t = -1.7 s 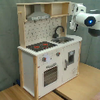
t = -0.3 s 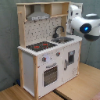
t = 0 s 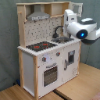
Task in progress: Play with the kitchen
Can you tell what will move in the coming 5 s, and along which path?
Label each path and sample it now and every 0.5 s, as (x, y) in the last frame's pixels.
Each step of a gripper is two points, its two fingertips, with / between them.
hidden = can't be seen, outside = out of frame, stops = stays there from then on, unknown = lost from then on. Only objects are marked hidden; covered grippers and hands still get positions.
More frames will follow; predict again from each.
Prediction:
white robot gripper: (64, 17)/(63, 28) (60, 25)/(60, 35) (55, 32)/(57, 41) (53, 41)/(58, 49) (52, 47)/(58, 52) (50, 51)/(57, 54) (49, 55)/(57, 55) (48, 57)/(57, 56) (49, 57)/(57, 54) (52, 57)/(60, 54) (54, 57)/(61, 53)

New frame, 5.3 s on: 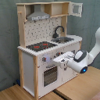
white robot gripper: (55, 57)/(62, 53) (54, 57)/(61, 54) (54, 58)/(61, 55) (54, 58)/(60, 54) (56, 55)/(61, 52) (58, 57)/(63, 53) (58, 55)/(64, 53) (56, 55)/(62, 53) (56, 55)/(61, 53) (56, 55)/(60, 53) (57, 54)/(60, 54)

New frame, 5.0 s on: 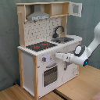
white robot gripper: (57, 54)/(60, 54) (57, 54)/(60, 54) (57, 53)/(60, 55) (57, 53)/(59, 55) (57, 53)/(59, 55) (58, 52)/(59, 56) (57, 52)/(58, 57) (57, 52)/(59, 59) (55, 53)/(57, 60) (52, 54)/(55, 60) (50, 55)/(54, 60)

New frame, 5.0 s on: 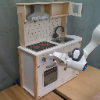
white robot gripper: (50, 55)/(54, 60) (48, 57)/(53, 60) (45, 59)/(51, 60) (44, 59)/(50, 59) (44, 59)/(49, 57) (43, 60)/(49, 56) (43, 60)/(49, 55) (43, 60)/(50, 56) (42, 61)/(49, 57) (41, 61)/(48, 58) (41, 61)/(48, 58)

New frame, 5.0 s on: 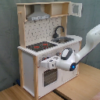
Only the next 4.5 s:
white robot gripper: (41, 61)/(48, 58) (41, 61)/(47, 58) (42, 60)/(46, 59) (42, 59)/(46, 59) (42, 59)/(46, 60) (43, 58)/(46, 60) (43, 58)/(45, 60) (43, 58)/(45, 61) (43, 57)/(46, 62) (42, 56)/(46, 63)

